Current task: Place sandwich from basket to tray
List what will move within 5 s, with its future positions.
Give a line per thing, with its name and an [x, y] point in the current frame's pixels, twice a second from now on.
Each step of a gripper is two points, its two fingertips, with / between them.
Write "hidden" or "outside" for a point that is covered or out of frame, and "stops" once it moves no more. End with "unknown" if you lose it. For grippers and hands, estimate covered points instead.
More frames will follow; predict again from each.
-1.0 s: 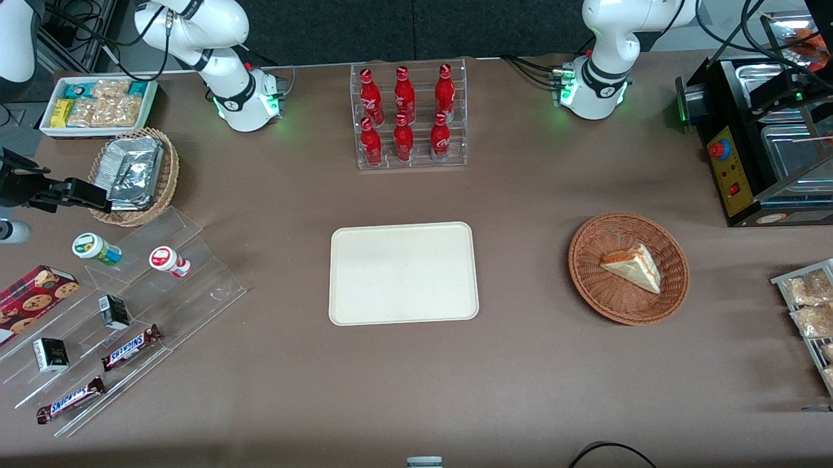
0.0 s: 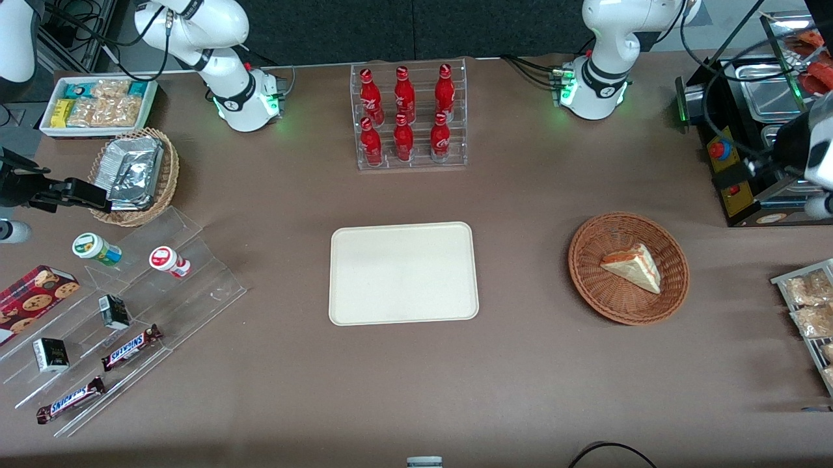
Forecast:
triangular sandwich: [634, 268] [634, 268] [634, 268] [634, 268] [634, 268] [634, 268] [634, 268] [634, 269] [636, 273] [619, 276] [560, 281]
gripper: [717, 185]/[766, 164] [699, 241]/[728, 208] [672, 272]/[686, 237] [655, 275]/[666, 242] [644, 277]/[654, 244] [638, 276]/[647, 244] [635, 277]/[643, 245] [631, 270]/[635, 255] [634, 269]/[635, 261] [623, 266]/[626, 260] [557, 263]/[561, 258]

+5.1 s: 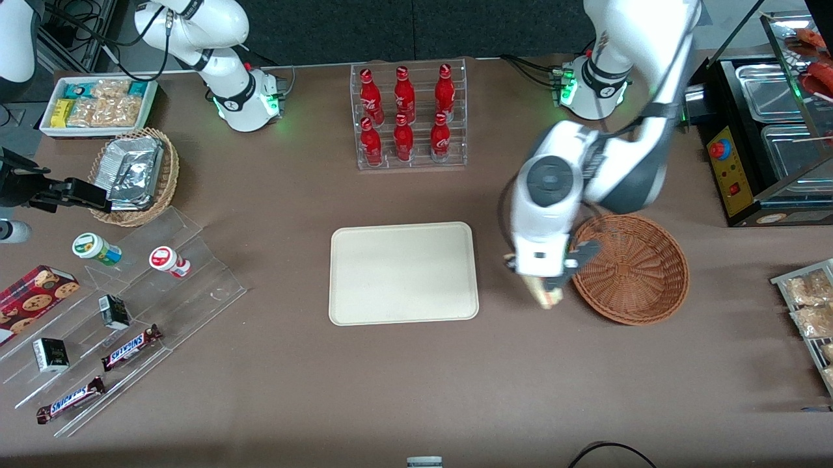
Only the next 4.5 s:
triangular sandwich: [539, 282] [471, 277] [434, 281] [421, 278] stops
gripper: [529, 263]/[534, 259] [461, 255]/[467, 253] [432, 266]/[438, 265] [421, 264]/[427, 263] [418, 260]/[423, 259] [408, 262]/[433, 258] [408, 263]/[446, 255] [467, 254]/[509, 236] [564, 230]/[609, 208] [653, 196]/[705, 181]

